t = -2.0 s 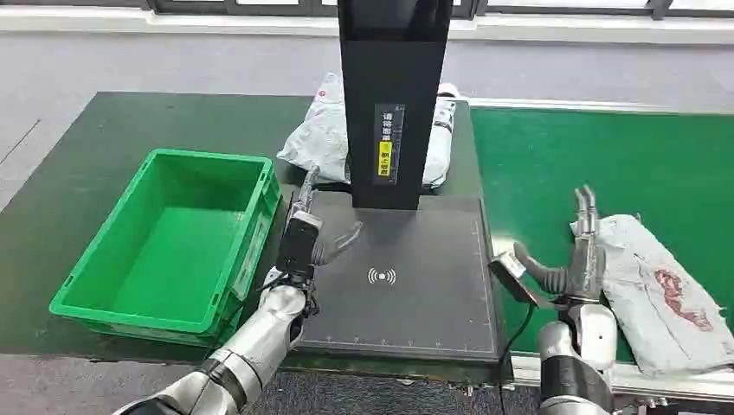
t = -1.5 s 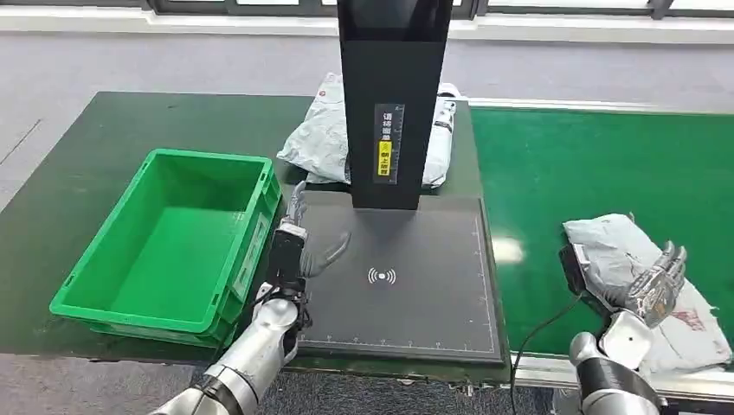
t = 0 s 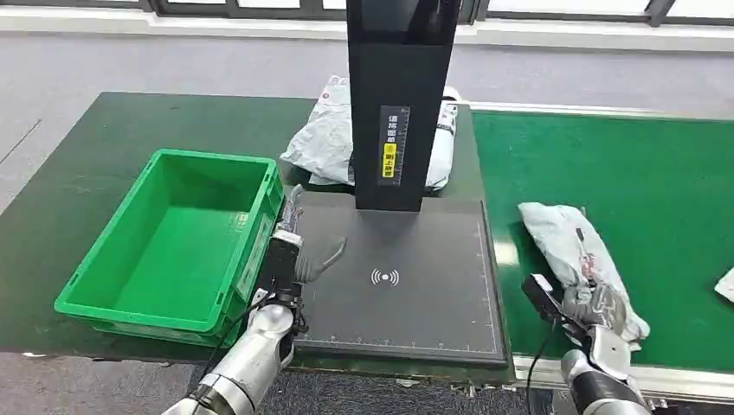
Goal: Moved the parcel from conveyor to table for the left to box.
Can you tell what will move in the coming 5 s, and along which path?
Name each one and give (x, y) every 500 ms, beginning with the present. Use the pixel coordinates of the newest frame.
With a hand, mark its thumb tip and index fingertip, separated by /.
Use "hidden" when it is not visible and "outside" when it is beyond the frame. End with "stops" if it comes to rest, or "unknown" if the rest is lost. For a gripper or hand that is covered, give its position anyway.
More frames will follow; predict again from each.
small white parcel with red print: (584, 271) (516, 203) (401, 242) (367, 285) (373, 296) (369, 301) (328, 255) (287, 209) (248, 178) (217, 207) (185, 236)
wide white parcel with red and black print: (728, 285) (727, 284) (725, 283) (724, 283) (721, 283) (719, 283) (718, 283) (717, 282) (715, 282) (712, 281) (709, 280)
left robot hand: (345, 238)/(300, 186) (333, 236)/(286, 185) (327, 227)/(274, 167) (325, 216)/(266, 155) (351, 246)/(317, 181) (365, 261)/(369, 238) (327, 214)/(319, 191) (289, 166)/(269, 143) (253, 134)/(222, 109) (224, 162)/(188, 125) (195, 190)/(153, 141)
right robot hand: (562, 296)/(595, 283) (541, 229)/(567, 219) (413, 296)/(437, 279) (374, 310)/(380, 276) (401, 280)/(454, 204) (461, 244)/(529, 185) (468, 252)/(536, 195) (475, 260)/(543, 205) (479, 266)/(547, 214) (473, 269)/(538, 216) (466, 271)/(528, 218)

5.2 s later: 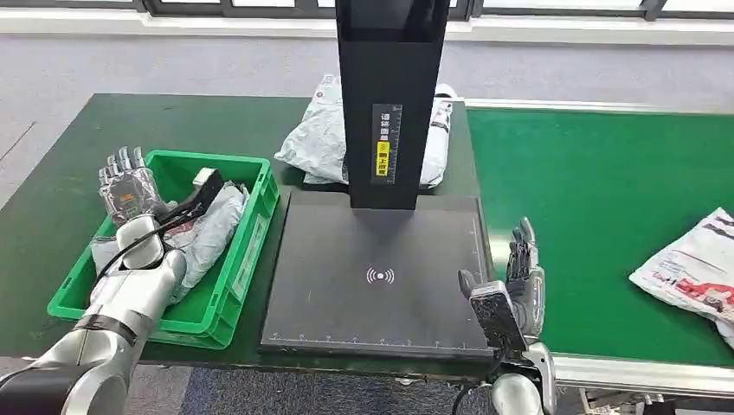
wide white parcel with red and black print: (708, 280) (703, 281) (700, 282) (695, 283) (689, 284) (684, 285) (677, 286) (671, 287) (665, 287) (658, 287) (653, 287)
left robot hand: (183, 202)/(139, 148) (187, 155)/(141, 112) (309, 189)/(263, 133) (360, 205)/(321, 143) (368, 201)/(331, 138) (373, 196)/(335, 133) (374, 192)/(336, 129) (371, 193)/(332, 131) (372, 193)/(333, 131) (371, 193)/(332, 131) (363, 200)/(323, 140)
right robot hand: (463, 272)/(524, 219) (466, 274)/(526, 222) (447, 243)/(501, 193) (450, 240)/(513, 191) (452, 239)/(516, 191) (451, 241)/(515, 194) (450, 241)/(513, 194) (452, 239)/(514, 193) (453, 241)/(515, 195) (464, 241)/(523, 195) (509, 251)/(569, 209)

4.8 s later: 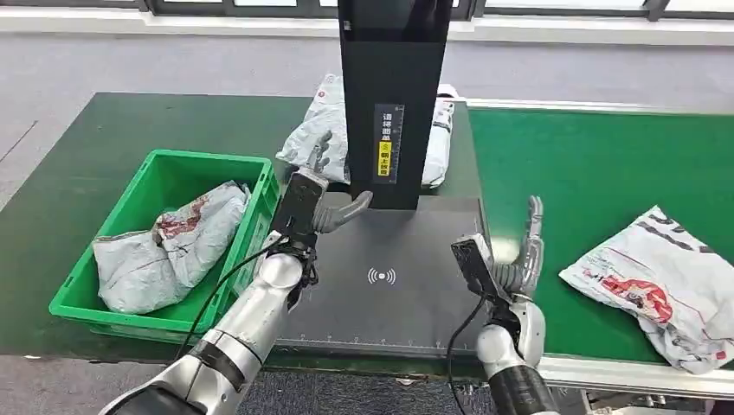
wide white parcel with red and black print: (655, 287) (651, 288) (647, 289) (609, 275) (547, 252) (485, 229) (404, 271) (370, 295) (370, 295) (370, 301) (375, 313)
left robot hand: (370, 193)/(330, 131) (352, 211)/(313, 154) (342, 220)/(302, 168) (332, 224)/(290, 174) (321, 226)/(277, 174) (311, 227)/(264, 175) (312, 218)/(262, 165) (313, 212)/(262, 159) (318, 220)/(271, 164) (355, 264)/(336, 204) (371, 269)/(372, 244)
right robot hand: (481, 242)/(534, 196) (550, 265)/(620, 228) (589, 301)/(639, 276) (573, 294)/(613, 271) (520, 258)/(556, 232) (467, 223)/(500, 193) (372, 287)/(385, 251) (336, 312)/(333, 266) (368, 298)/(376, 247) (447, 269)/(522, 200) (467, 265)/(546, 203)

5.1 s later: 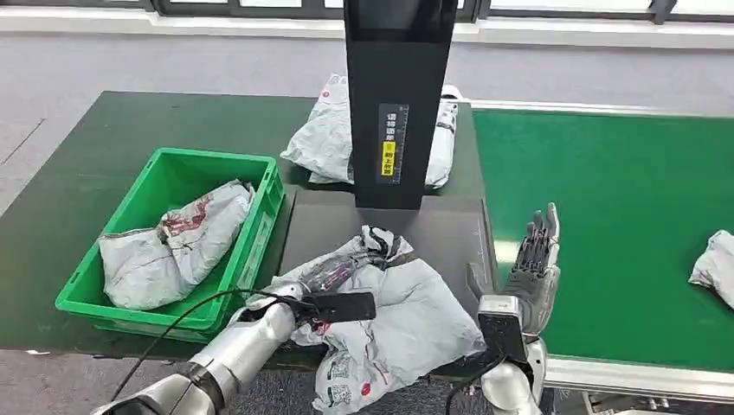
wide white parcel with red and black print: (376, 315) (374, 306) (343, 246) (247, 150) (167, 171) (139, 209) (140, 211) stops
long white parcel with faded print: (724, 273) (721, 276) (719, 278) (716, 280) (712, 281) (709, 282) (705, 284) (702, 286) (698, 288) (695, 290) (690, 291)
left robot hand: (374, 271)/(380, 252) (364, 261)/(368, 242) (327, 210)/(320, 183) (232, 126)/(204, 92) (167, 147)/(128, 116) (162, 188)/(116, 152) (162, 170)/(103, 129) (181, 153)/(102, 111) (267, 182)/(205, 132) (352, 211)/(308, 152) (378, 228)/(337, 166)
right robot hand: (471, 264)/(550, 204) (470, 277)/(547, 217) (469, 279)/(548, 221) (474, 277)/(555, 224) (478, 284)/(558, 233) (474, 291)/(551, 240) (471, 292)/(545, 240) (466, 288)/(538, 235) (454, 276)/(521, 223) (442, 265)/(504, 211) (434, 263)/(495, 209)

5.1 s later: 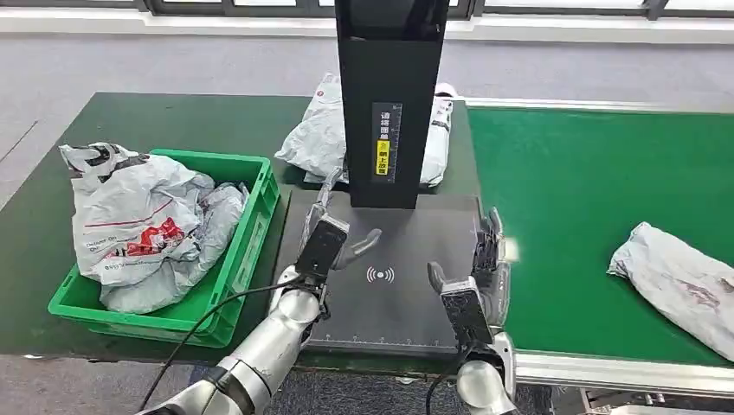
long white parcel with faded print: (689, 291) (684, 292) (677, 293) (672, 294) (666, 295) (659, 296) (654, 297) (648, 297) (643, 297) (638, 297) (634, 297)
left robot hand: (380, 230)/(339, 169) (376, 229)/(334, 170) (372, 229)/(322, 172) (365, 227)/(310, 172) (359, 226)/(303, 172) (360, 231)/(305, 175) (364, 234)/(311, 175) (359, 234)/(307, 177) (355, 235)/(303, 179) (351, 236)/(298, 181) (348, 239)/(293, 186)
right robot hand: (432, 263)/(494, 209) (434, 263)/(497, 209) (428, 260)/(494, 207) (419, 259)/(487, 205) (407, 260)/(474, 205) (404, 258)/(471, 204) (408, 261)/(476, 207) (419, 262)/(488, 209) (430, 262)/(501, 210) (457, 269)/(531, 223) (547, 302)/(632, 281)

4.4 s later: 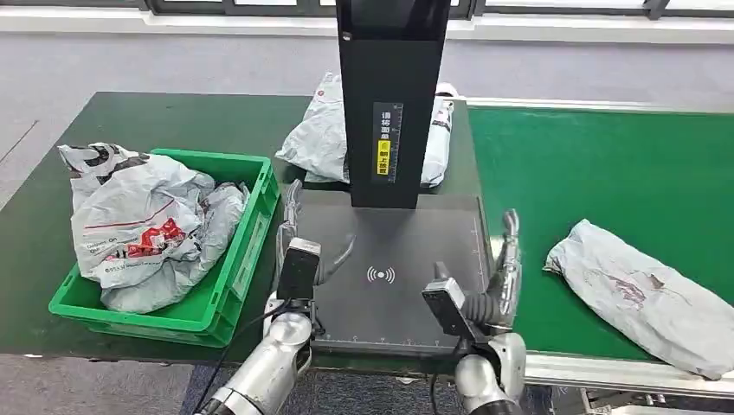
long white parcel with faded print: (639, 297) (634, 297) (629, 296) (621, 294) (615, 295) (610, 296) (603, 296) (538, 276) (434, 243) (390, 237) (386, 249)
left robot hand: (352, 235)/(299, 180) (349, 239)/(294, 185) (345, 241)/(291, 190) (343, 242)/(289, 192) (343, 244)/(290, 193) (344, 244)/(291, 194) (345, 244)/(293, 194) (343, 242)/(289, 193) (340, 240)/(282, 191) (332, 239)/(273, 188) (323, 241)/(262, 185)
right robot hand: (439, 263)/(510, 211) (529, 295)/(611, 270) (581, 320)/(667, 310) (578, 323)/(655, 310) (582, 326)/(635, 310) (581, 326)/(617, 311) (575, 322)/(605, 307) (524, 308)/(553, 294) (443, 290)/(474, 276) (411, 286)/(434, 266) (411, 292)/(421, 261)

